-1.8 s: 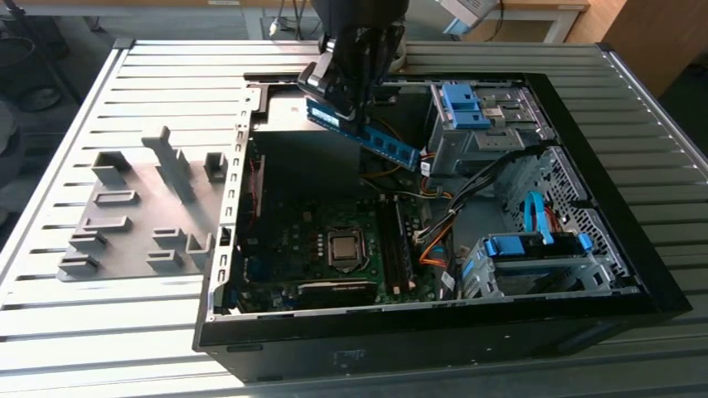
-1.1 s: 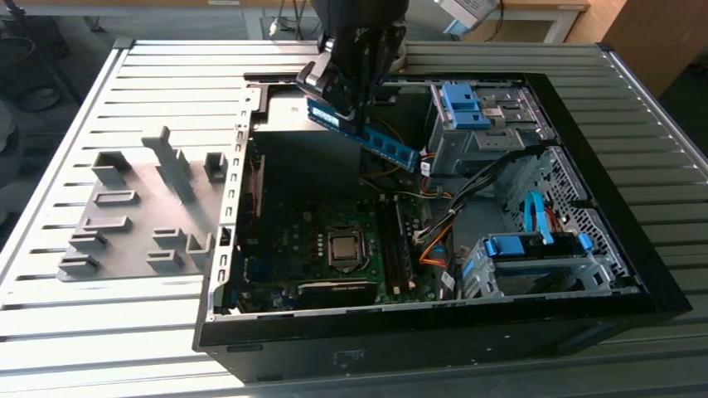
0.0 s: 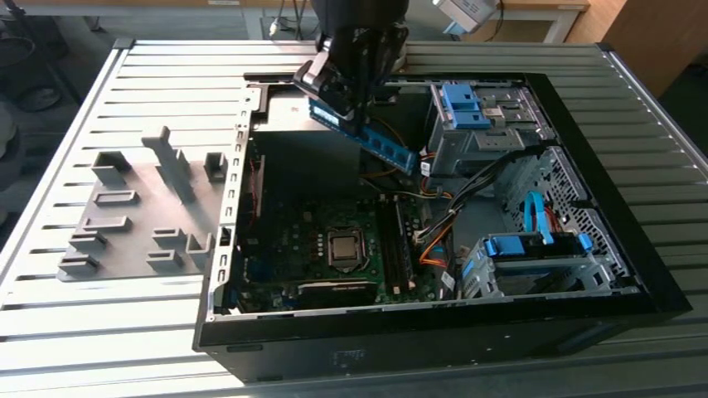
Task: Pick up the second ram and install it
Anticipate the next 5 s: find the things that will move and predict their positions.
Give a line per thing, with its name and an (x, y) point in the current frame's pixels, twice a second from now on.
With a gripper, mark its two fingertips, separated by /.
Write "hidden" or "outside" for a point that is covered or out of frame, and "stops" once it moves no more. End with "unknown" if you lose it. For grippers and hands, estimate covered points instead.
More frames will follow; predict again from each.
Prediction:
blue RAM stick: (362, 136) (361, 137) (360, 137) (360, 138) (365, 140) (370, 142) (370, 146) (370, 149) (370, 152) stops
gripper: (354, 133)/(351, 135) (353, 133)/(351, 135) (353, 133)/(351, 135) (354, 132)/(351, 134) (356, 133)/(353, 134) (363, 135)/(360, 136) (363, 137)/(360, 138) (362, 138)/(359, 139) (362, 140)/(359, 141) (363, 142)/(359, 143) (366, 144)/(363, 145)

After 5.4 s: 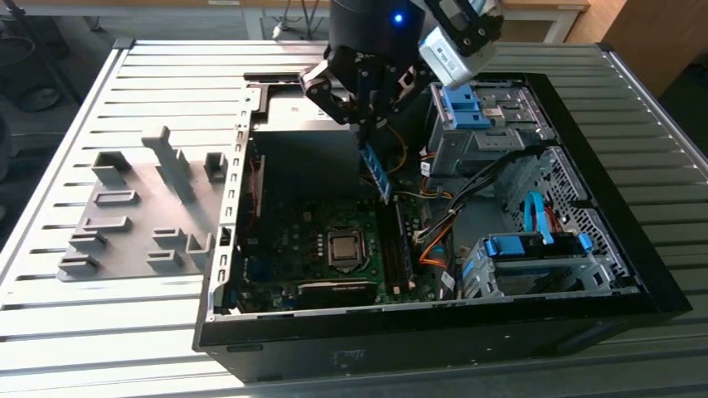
blue RAM stick: (371, 159) (371, 162) (372, 164) (372, 166) (373, 168) (380, 172) (383, 176) (384, 181) (388, 185) (390, 190) (391, 193)
gripper: (365, 146)/(362, 147) (365, 149)/(362, 149) (365, 151)/(362, 151) (371, 153)/(367, 153) (372, 154)/(369, 154) (377, 155)/(374, 155) (384, 158)/(381, 158) (384, 163)/(380, 163) (389, 165)/(386, 165) (388, 171)/(385, 171) (388, 174)/(385, 174)

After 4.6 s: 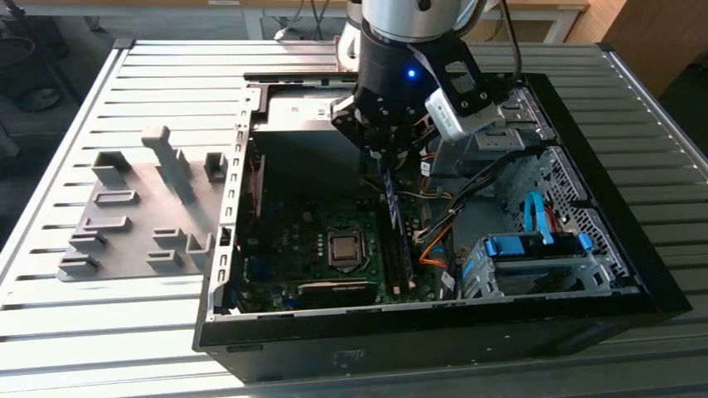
blue RAM stick: (391, 191) (391, 194) (391, 195) (393, 197) (394, 198) (396, 200) (396, 202) (395, 205) (394, 210) (395, 214) (395, 217)
gripper: (388, 172)/(385, 172) (388, 175)/(385, 175) (388, 175)/(385, 175) (390, 176)/(387, 176) (392, 178)/(389, 178) (393, 179)/(390, 179) (393, 180)/(390, 180) (392, 183)/(389, 183) (391, 188)/(388, 188) (390, 192)/(387, 192) (391, 197)/(388, 197)

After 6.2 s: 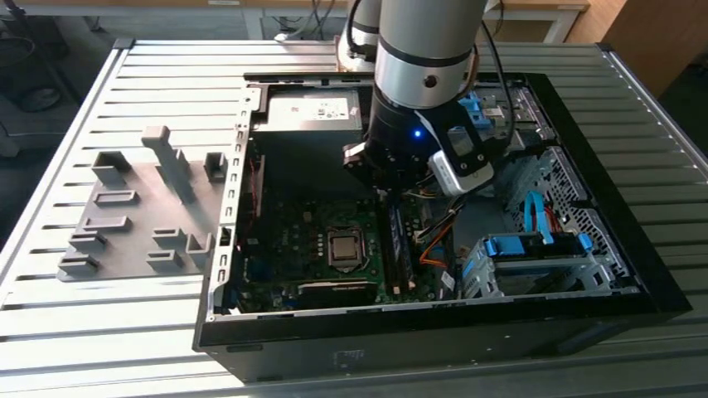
blue RAM stick: (397, 226) (397, 228) (397, 230) (396, 232) (396, 235) (396, 238) (395, 241) (395, 244) stops
gripper: (393, 205)/(390, 205) (393, 209)/(390, 209) (393, 209)/(390, 209) (392, 210)/(389, 210) (392, 214)/(389, 214) (391, 217)/(388, 217) (391, 221)/(388, 221) (390, 225)/(387, 225) stops

